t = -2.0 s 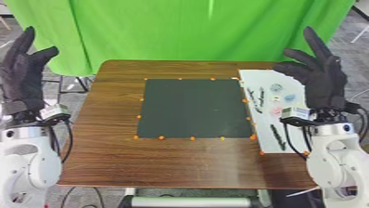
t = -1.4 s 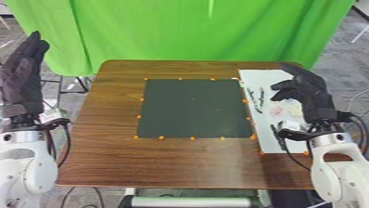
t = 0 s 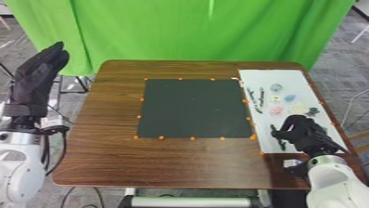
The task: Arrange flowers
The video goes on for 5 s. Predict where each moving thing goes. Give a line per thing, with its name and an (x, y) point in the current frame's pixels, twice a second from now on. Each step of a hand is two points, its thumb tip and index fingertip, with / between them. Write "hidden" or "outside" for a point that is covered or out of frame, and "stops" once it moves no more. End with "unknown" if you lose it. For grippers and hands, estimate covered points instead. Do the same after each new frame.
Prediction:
single dark green leafy sprig: (278, 138) (278, 138) (278, 137) (279, 136) (280, 135) (278, 134) (275, 134) (273, 134) (270, 134) (272, 128) (266, 109)
left black-gloved robot hand: (67, 54)/(62, 42) (67, 55)/(61, 43) (67, 55)/(62, 44) (70, 57)/(65, 45) (73, 58)/(68, 47) (75, 59)/(70, 48) (76, 60)/(72, 49) (78, 61)/(73, 50) (78, 61)/(74, 50) (78, 62)/(74, 51) (75, 62)/(71, 51)
right black-gloved robot hand: (272, 133)/(281, 131) (271, 140)/(280, 135) (272, 144)/(280, 139) (276, 142)/(282, 139) (280, 141)/(283, 139) (279, 141)/(282, 139) (276, 141)/(280, 139) (274, 142)/(278, 139) (274, 141)/(278, 138) (277, 135)/(280, 132) (272, 117)/(276, 114)

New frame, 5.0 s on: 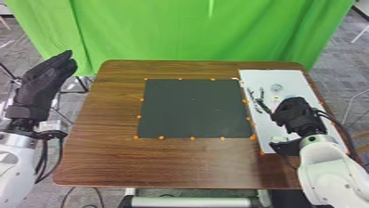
single dark green leafy sprig: (266, 109) (221, 106) (186, 112) (175, 118) (168, 118) (160, 122) (161, 120) (161, 119) (161, 119) (163, 122) (164, 125)
left black-gloved robot hand: (75, 62)/(71, 51) (22, 69)/(20, 59) (25, 80)/(25, 71) (46, 82)/(45, 73) (56, 83)/(57, 74) (62, 85)/(63, 76) (65, 85)/(66, 76) (67, 86)/(68, 77) stops
right black-gloved robot hand: (272, 117)/(276, 114) (225, 113)/(229, 110) (190, 117)/(194, 114) (180, 125)/(183, 122) (170, 126)/(174, 122) (162, 130)/(165, 126) (162, 127)/(166, 123) (163, 126)/(167, 122) (163, 126)/(167, 122) (162, 124)/(168, 121) (162, 122)/(169, 120)

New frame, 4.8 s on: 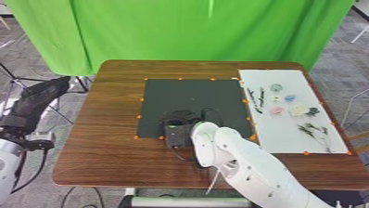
left black-gloved robot hand: (69, 86)/(70, 77) (69, 86)/(70, 77) (69, 86)/(70, 77) (69, 86)/(70, 77) (70, 86)/(71, 77) (71, 87)/(73, 78) (73, 90)/(74, 80) (76, 93)/(76, 84) (74, 91)/(73, 81) (73, 89)/(71, 79) (73, 88)/(70, 78)
right black-gloved robot hand: (161, 122)/(168, 120) (162, 121)/(169, 120) (163, 121)/(169, 118) (164, 122)/(168, 116) (164, 122)/(167, 116) (177, 110)/(180, 101) (261, 96)/(254, 74) (325, 102)/(330, 88) (330, 119)/(348, 116) (320, 133)/(337, 131) (315, 141)/(328, 140)

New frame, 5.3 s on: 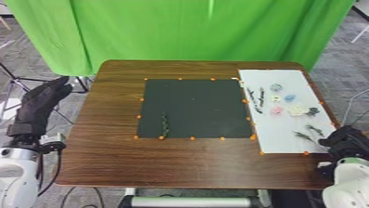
branched light green sprig: (313, 136) (282, 122) (251, 107) (222, 98) (201, 110) (184, 112) (185, 112) (180, 114) (178, 116) (177, 115) (175, 116)
left black-gloved robot hand: (72, 87)/(69, 77) (73, 88)/(70, 77) (74, 88)/(71, 78) (76, 89)/(73, 78) (77, 90)/(74, 80) (79, 91)/(76, 81) (80, 91)/(77, 81) (84, 90)/(80, 81) stops
right black-gloved robot hand: (319, 142)/(327, 142) (289, 127)/(296, 128) (258, 112)/(264, 113) (230, 103)/(234, 105) (210, 112)/(216, 118) (193, 114)/(199, 118) (193, 113)/(199, 117) (187, 115)/(194, 120) (184, 117)/(191, 122) (184, 118)/(190, 123) (182, 118)/(186, 125)

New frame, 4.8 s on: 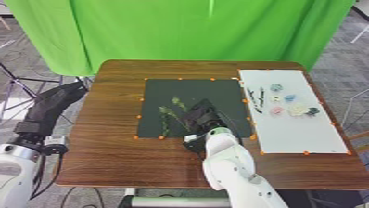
branched light green sprig: (176, 114) (174, 120) (174, 121) (174, 121) (175, 121) (182, 120) (183, 121) stops
left black-gloved robot hand: (86, 90)/(82, 81) (86, 90)/(82, 81) (87, 90)/(84, 81) (87, 90)/(84, 81) (87, 90)/(85, 81) (88, 90)/(85, 81) (88, 91)/(86, 81) (89, 91)/(86, 82) (89, 92)/(87, 83) (91, 95)/(91, 86) (84, 96)/(82, 87)
right black-gloved robot hand: (184, 118)/(189, 123) (179, 118)/(183, 128) (165, 119)/(172, 125) (161, 119)/(168, 122) (168, 118)/(175, 121) (173, 117)/(181, 118) (174, 115)/(182, 116) (175, 112)/(183, 113) (222, 92)/(229, 101) (252, 92)/(262, 92) (251, 96)/(261, 94)

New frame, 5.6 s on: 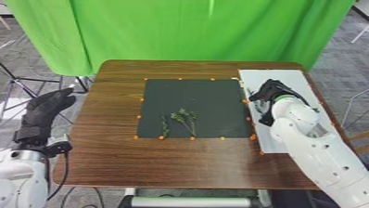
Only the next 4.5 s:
forked dark green sprig: (256, 100) (256, 100) (257, 101) (257, 101) (257, 102) (254, 103) (249, 104) (245, 102) (242, 100) (230, 101)
left black-gloved robot hand: (75, 98)/(73, 88) (81, 101)/(78, 90) (82, 101)/(81, 91) (83, 101)/(82, 91) stops
right black-gloved robot hand: (249, 99)/(259, 96) (253, 105)/(259, 100) (254, 108)/(257, 103) (251, 106)/(257, 103) (247, 104)/(258, 102) (247, 106)/(256, 104) (250, 110)/(253, 105) (251, 106)/(254, 102) (250, 96)/(253, 93) (238, 91)/(242, 89)

